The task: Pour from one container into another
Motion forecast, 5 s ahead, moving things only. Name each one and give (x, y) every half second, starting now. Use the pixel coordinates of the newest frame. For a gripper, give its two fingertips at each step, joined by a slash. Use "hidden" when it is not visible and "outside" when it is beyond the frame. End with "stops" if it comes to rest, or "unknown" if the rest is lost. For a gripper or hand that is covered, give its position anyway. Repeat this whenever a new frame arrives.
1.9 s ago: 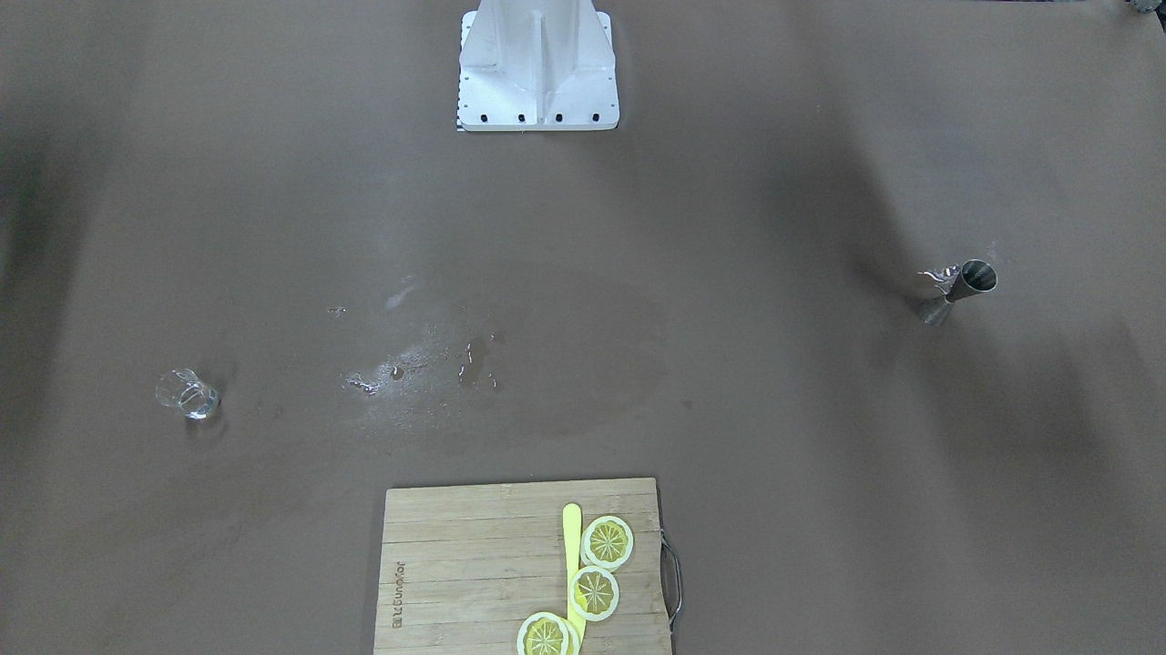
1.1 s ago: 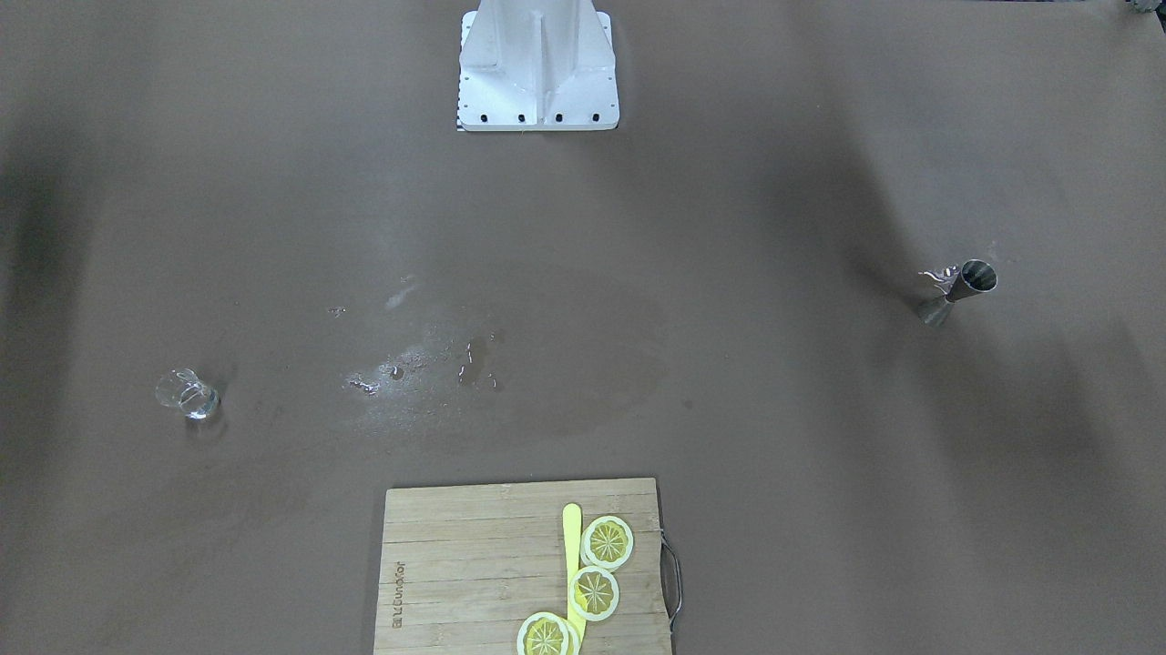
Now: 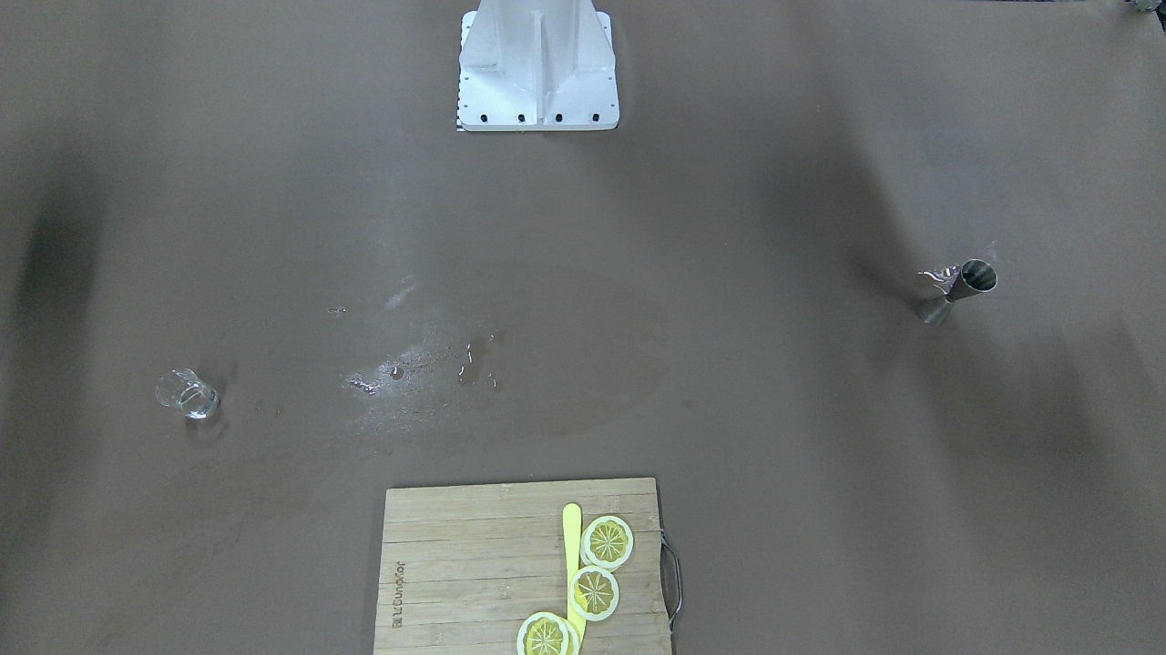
robot's left gripper: outside outside outside outside outside outside outside outside outside outside outside/(1131, 237)
robot's right gripper: outside (3, 378)/outside (55, 368)/outside (85, 366)/(41, 432) (102, 371)/(63, 436) (124, 372)/(90, 438) (153, 371)/(123, 436) (174, 377)/(146, 440) (188, 380)/(162, 443) (199, 381)/(175, 440) (201, 384)/(179, 440)

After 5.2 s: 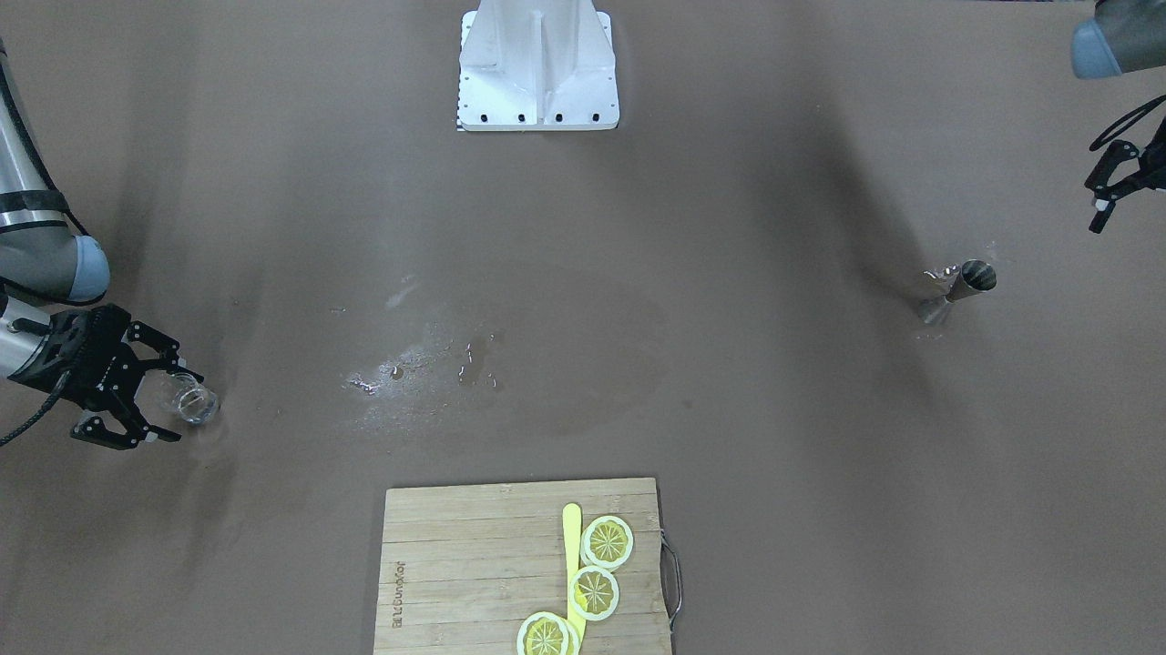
small clear glass measuring cup: (189, 395) (189, 396) (188, 396) (183, 402) (174, 412) (170, 415) (179, 403) (188, 392) (195, 378) (196, 358) (196, 337)
robot's left gripper: outside/(1099, 235) (1142, 232)/(1059, 216) (1109, 224)/(1034, 211) (1072, 219)/(1004, 212) (1003, 228)/(939, 224) (981, 243)/(919, 243) (987, 251)/(930, 257) (979, 268)/(928, 276) (986, 282)/(937, 291) (983, 304)/(940, 316) (962, 316)/(949, 320)
robot's right gripper: (203, 386)/(182, 439) (210, 385)/(191, 435) (212, 385)/(195, 431) (212, 394)/(199, 427) (208, 402)/(194, 436) (194, 423)/(178, 459) (206, 430)/(189, 469) (223, 408)/(204, 448) (234, 365)/(213, 407) (232, 332)/(211, 373) (236, 327)/(216, 368)

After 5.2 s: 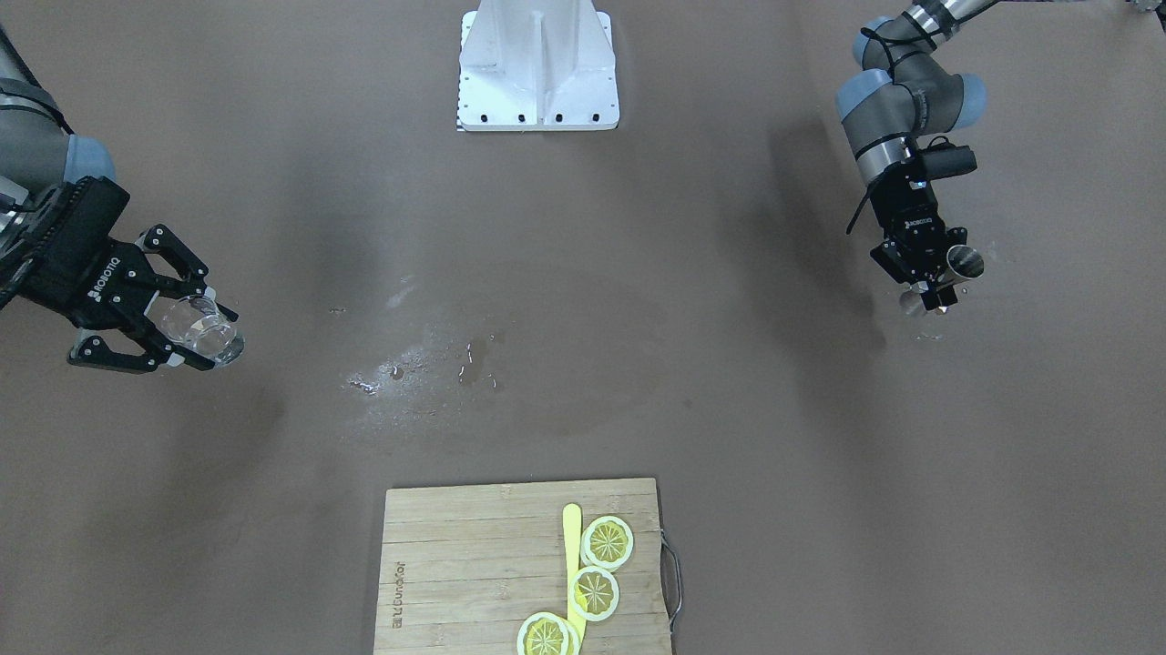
small clear glass measuring cup: (197, 327) (204, 313) (211, 298) (214, 290) (217, 285) (244, 269) (268, 254) (277, 241) (286, 229) (300, 220) (319, 215)
steel double-cone jigger: (944, 280) (833, 279) (722, 279) (623, 296) (540, 322) (480, 298) (433, 276) (433, 263) (432, 251) (436, 240) (445, 232)
robot's left gripper: (951, 307)/(938, 311) (872, 286)/(856, 288) (726, 288)/(706, 288) (626, 370)/(605, 367) (505, 358)/(483, 352) (463, 334)/(442, 327) (437, 320)/(418, 312) (430, 306)/(412, 297) (433, 289)/(415, 280) (441, 291)/(422, 282) (460, 281)/(442, 272)
robot's right gripper: (236, 325)/(216, 366) (246, 319)/(227, 360) (255, 293)/(236, 334) (255, 289)/(234, 332) (250, 290)/(232, 333) (282, 286)/(267, 328) (295, 251)/(281, 294) (305, 228)/(287, 274) (314, 228)/(297, 274) (316, 227)/(300, 274) (323, 233)/(311, 279)

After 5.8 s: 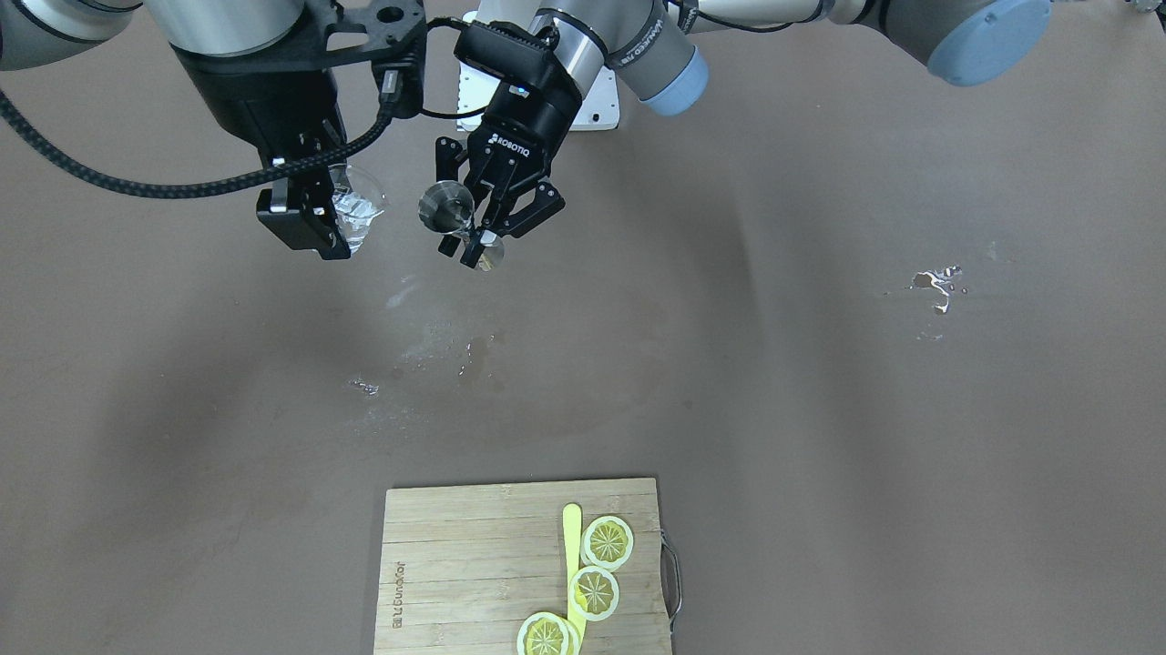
small clear glass measuring cup: (348, 207) (355, 199) (364, 199) (363, 206) (352, 215) (357, 219) (362, 224) (367, 232) (372, 232) (377, 231) (351, 226)
steel double-cone jigger: (459, 220) (458, 221) (455, 224) (446, 230) (434, 238) (434, 238) (434, 238) (435, 238) (437, 240) stops
robot's left gripper: (464, 268)/(447, 259) (463, 268)/(445, 259) (461, 272)/(443, 263) (449, 279)/(431, 270) (442, 283)/(424, 274) (442, 283)/(424, 274) (442, 282)/(425, 273) (445, 283)/(427, 274) stops
robot's right gripper: (347, 210)/(342, 255) (351, 196)/(350, 240) (364, 194)/(367, 240) (365, 202)/(371, 248) (343, 201)/(354, 247) (337, 203)/(348, 249) (350, 211)/(363, 258) (350, 221)/(364, 269) (348, 226)/(364, 274) (353, 224)/(370, 271) (369, 216)/(388, 261)

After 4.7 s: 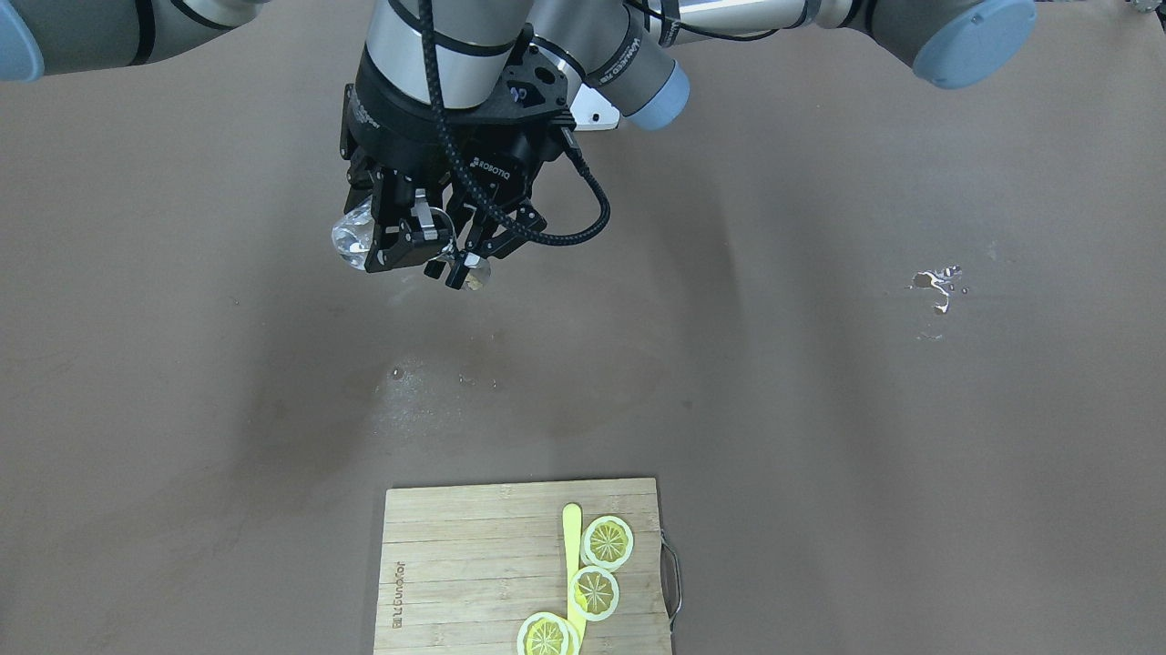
small clear glass measuring cup: (379, 231) (334, 222) (289, 213) (265, 222) (260, 247) (255, 272) (248, 285) (275, 310) (306, 316) (338, 304) (359, 297)
steel double-cone jigger: (441, 242) (449, 233) (457, 224) (539, 230) (691, 248) (841, 266) (955, 262) (1005, 278) (1018, 293) (1005, 307) (997, 317)
robot's left gripper: (449, 289)/(432, 281) (448, 283)/(431, 275) (461, 274)/(443, 265) (515, 289)/(495, 281) (670, 312)/(650, 305) (868, 306)/(849, 301) (975, 293)/(959, 291) (1010, 308)/(996, 308) (1046, 315)/(1033, 318) (1026, 331)/(1013, 335) (1001, 344)/(988, 348)
robot's right gripper: (360, 221)/(378, 267) (364, 212)/(383, 257) (297, 214)/(309, 261) (256, 223)/(261, 266) (269, 257)/(266, 299) (265, 274)/(261, 313) (261, 290)/(257, 326) (273, 322)/(269, 354) (330, 308)/(328, 338) (361, 293)/(361, 322) (367, 287)/(367, 315)

